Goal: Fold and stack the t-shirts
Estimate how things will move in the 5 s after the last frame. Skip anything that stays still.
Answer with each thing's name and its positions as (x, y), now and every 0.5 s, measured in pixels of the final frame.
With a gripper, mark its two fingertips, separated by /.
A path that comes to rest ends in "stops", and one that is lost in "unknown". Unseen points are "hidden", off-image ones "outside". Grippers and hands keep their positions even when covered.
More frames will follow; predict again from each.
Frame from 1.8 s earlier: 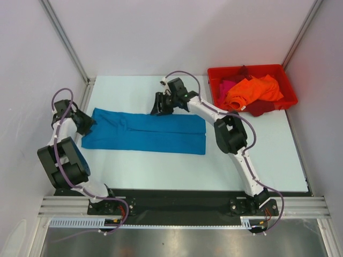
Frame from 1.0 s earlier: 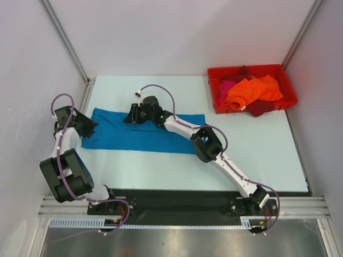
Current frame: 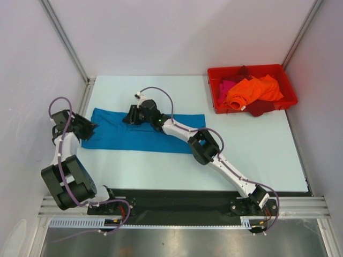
blue t-shirt: (143, 132) (143, 132) (143, 132) (143, 132) (143, 132) (143, 132) (143, 132) (143, 132) (144, 132) (152, 131) (159, 132)
robot's left gripper: (94, 132)/(97, 125) (93, 133)/(97, 127) (91, 136)/(95, 129) (92, 137)/(95, 130) (92, 140)/(95, 134) (103, 131)/(113, 121) (105, 137)/(116, 125) (107, 136)/(117, 124) (107, 135)/(117, 124) (113, 123)/(125, 116) (129, 109)/(142, 106)
robot's right gripper: (123, 121)/(127, 121) (125, 120)/(126, 120) (128, 118)/(128, 118) (131, 121)/(133, 121) (142, 116)/(149, 116) (182, 115)/(195, 115) (183, 130)/(196, 126) (179, 131)/(192, 126) (180, 135)/(192, 129) (182, 142)/(194, 136) (175, 157)/(187, 150)

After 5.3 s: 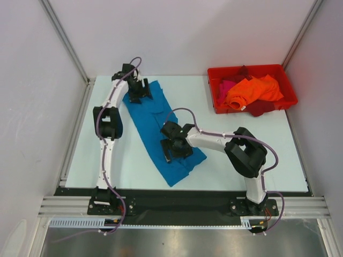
robot's left gripper: (142, 104)/(153, 100) (158, 100)/(167, 95) (141, 95)/(153, 89) (132, 167)/(143, 161) (133, 178)/(143, 171) (132, 183)/(143, 174) (132, 184)/(143, 176) (136, 185)/(147, 177) (137, 190)/(147, 183) (142, 190)/(145, 187) (143, 180)/(143, 180)
robot's right gripper: (170, 164)/(184, 159) (151, 168)/(166, 168) (163, 168)/(179, 166) (196, 172)/(206, 174) (193, 175)/(198, 177) (182, 182)/(188, 184) (182, 178)/(188, 180) (189, 183)/(189, 183) (189, 184)/(189, 184) (189, 184)/(189, 184) (189, 178)/(189, 178)

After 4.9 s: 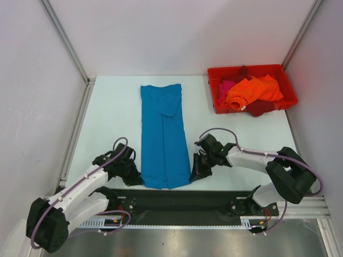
blue t-shirt: (164, 138) (163, 122) (162, 119) (162, 118) (162, 117) (162, 117) (162, 116) stops
robot's left gripper: (143, 182)/(143, 182) (150, 142)/(150, 142) (142, 129)/(142, 129) (144, 122)/(144, 122) (133, 121)/(142, 116) (158, 135)/(160, 135) (157, 126)/(158, 125) (149, 117)/(153, 114) (134, 137)/(143, 131) (135, 152)/(144, 144) (138, 150)/(145, 142)
robot's right gripper: (190, 180)/(190, 180) (182, 132)/(182, 132) (179, 124)/(179, 124) (183, 122)/(183, 122) (182, 113)/(189, 116) (175, 126)/(176, 126) (169, 122)/(169, 122) (179, 106)/(182, 107) (185, 128)/(196, 134) (181, 136)/(189, 142) (178, 140)/(185, 145)

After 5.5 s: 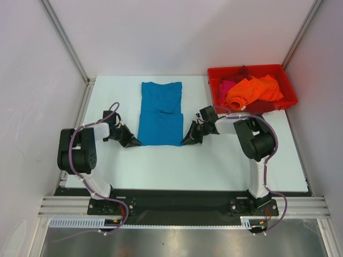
blue t-shirt: (161, 115) (166, 128) (170, 142) stops
robot's left gripper: (141, 144)/(141, 144) (147, 168)/(147, 168) (137, 180)/(147, 171) (142, 151)/(146, 149) (151, 149)/(154, 147) (143, 157)/(146, 156) (136, 174)/(146, 167) (141, 177)/(149, 170) (144, 177)/(149, 172) (143, 177)/(147, 173) (145, 176)/(145, 175)
robot's right gripper: (182, 144)/(182, 144) (194, 168)/(194, 168) (197, 154)/(205, 156) (180, 143)/(186, 144) (172, 144)/(172, 144) (170, 142)/(170, 142) (182, 157)/(189, 158) (191, 176)/(200, 178) (189, 175)/(194, 178) (188, 174)/(193, 177) (190, 176)/(190, 176)

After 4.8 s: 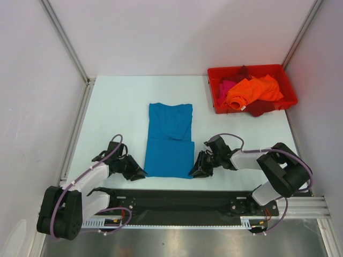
blue t-shirt: (170, 142) (169, 144) (168, 144) (166, 136) (167, 128) (168, 125) (167, 121) (166, 118) (167, 114) (167, 114) (164, 117)
robot's left gripper: (144, 177)/(146, 174) (144, 176)/(144, 176) (143, 183)/(143, 183) (140, 145)/(140, 145) (143, 119)/(143, 119) (145, 113)/(145, 113) (144, 109)/(144, 109) (145, 106)/(145, 106) (146, 96)/(146, 96) (148, 98)/(148, 98) (140, 105)/(140, 105)
robot's right gripper: (189, 175)/(191, 176) (191, 176)/(191, 176) (192, 176)/(192, 176) (185, 141)/(185, 141) (183, 116)/(183, 116) (184, 110)/(184, 110) (182, 108)/(182, 108) (183, 104)/(183, 104) (182, 97)/(182, 97) (182, 98)/(182, 98) (183, 104)/(183, 104)

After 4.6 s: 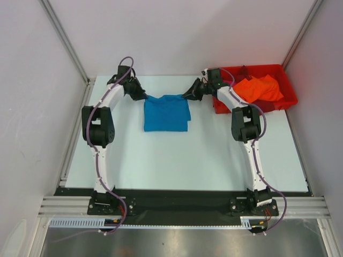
blue t-shirt: (167, 114) (163, 118) (167, 133) (170, 144) stops
robot's left gripper: (148, 97)/(148, 97) (140, 111)/(140, 111) (143, 170)/(143, 170) (138, 184)/(146, 177) (140, 165)/(150, 158) (138, 155)/(147, 149) (135, 157)/(144, 151) (135, 160)/(144, 153) (136, 175)/(146, 167) (142, 180)/(151, 171) (149, 186)/(156, 177)
robot's right gripper: (182, 98)/(182, 98) (183, 108)/(183, 108) (194, 160)/(194, 160) (197, 172)/(203, 175) (195, 145)/(203, 148) (191, 141)/(195, 142) (191, 143)/(192, 143) (185, 142)/(185, 142) (183, 136)/(192, 137) (197, 155)/(209, 156) (196, 171)/(204, 174)

